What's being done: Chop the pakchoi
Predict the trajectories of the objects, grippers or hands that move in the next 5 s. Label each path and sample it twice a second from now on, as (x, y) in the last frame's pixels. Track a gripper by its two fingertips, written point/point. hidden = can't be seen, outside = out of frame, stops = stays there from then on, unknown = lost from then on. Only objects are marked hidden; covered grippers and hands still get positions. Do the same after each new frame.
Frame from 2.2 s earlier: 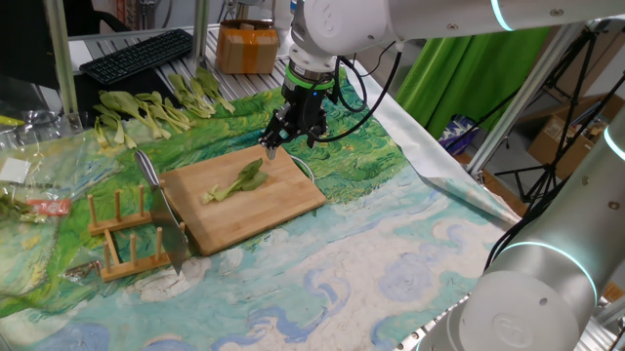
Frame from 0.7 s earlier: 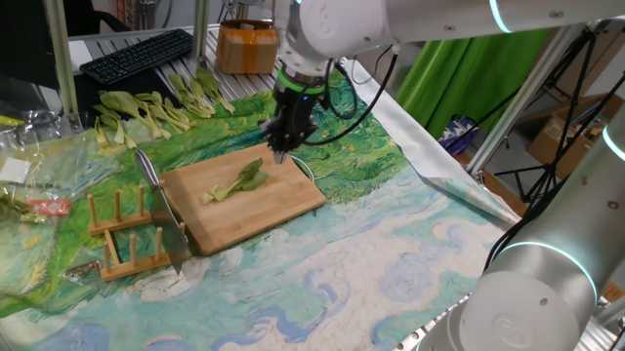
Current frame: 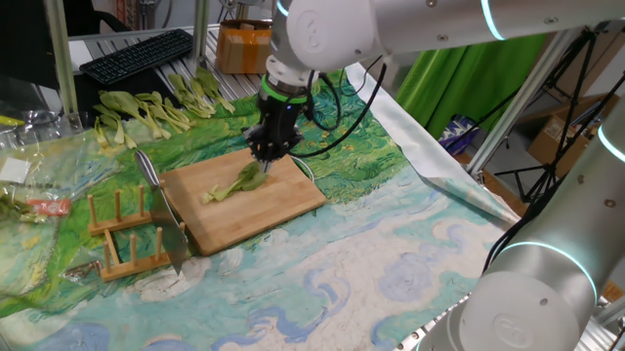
gripper: (258, 171)/(258, 171) (249, 177)/(249, 177) (235, 180)/(235, 180) (222, 184)/(222, 184) (219, 186)/(219, 186) (219, 186)/(219, 186) (218, 186)/(218, 186) (217, 186)/(217, 186) (193, 195)/(193, 195) (173, 194)/(181, 193) (159, 195)/(186, 194)

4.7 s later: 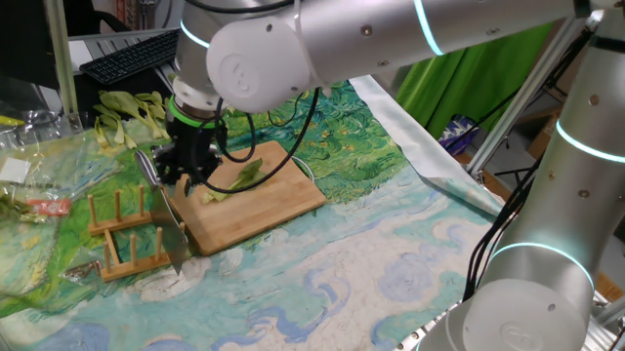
gripper: (171, 194)/(182, 193) (156, 196)/(185, 194) (152, 200)/(181, 198) (153, 207)/(174, 206) (150, 212)/(169, 211) (149, 214)/(168, 213) (150, 214)/(166, 213) (150, 213)/(168, 213) (149, 214)/(168, 213) (149, 218)/(166, 217) (153, 220)/(163, 219)

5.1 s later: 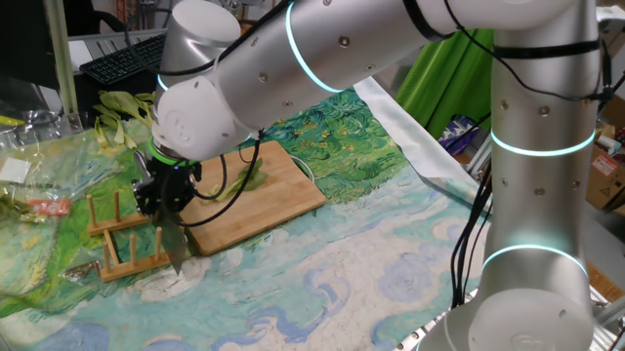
steel cleaver: (164, 216) (162, 217) (162, 215) (163, 210) (165, 197) (171, 173) (185, 160) (204, 155) (215, 156) (218, 160) (221, 164)
gripper: (152, 220)/(161, 219) (155, 220)/(156, 220) (159, 215)/(160, 214) (160, 203)/(161, 203) (164, 181)/(165, 180) (174, 164)/(175, 164) (190, 159)/(190, 159) (204, 159)/(205, 159) (210, 161)/(211, 160) (210, 164)/(210, 164) (213, 169)/(214, 169)

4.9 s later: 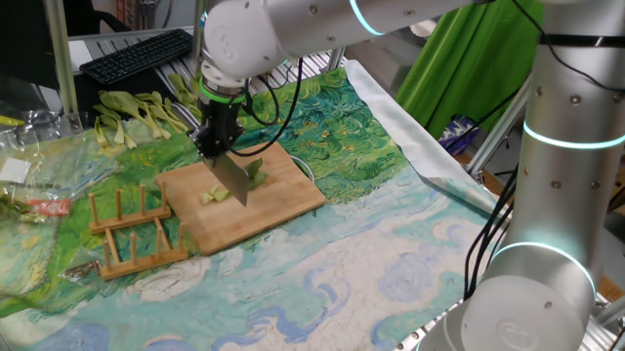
steel cleaver: (221, 163) (220, 168) (219, 172) (218, 175) stops
gripper: (210, 165)/(210, 164) (213, 169)/(214, 169) (210, 172)/(211, 172) (209, 176)/(210, 176) stops

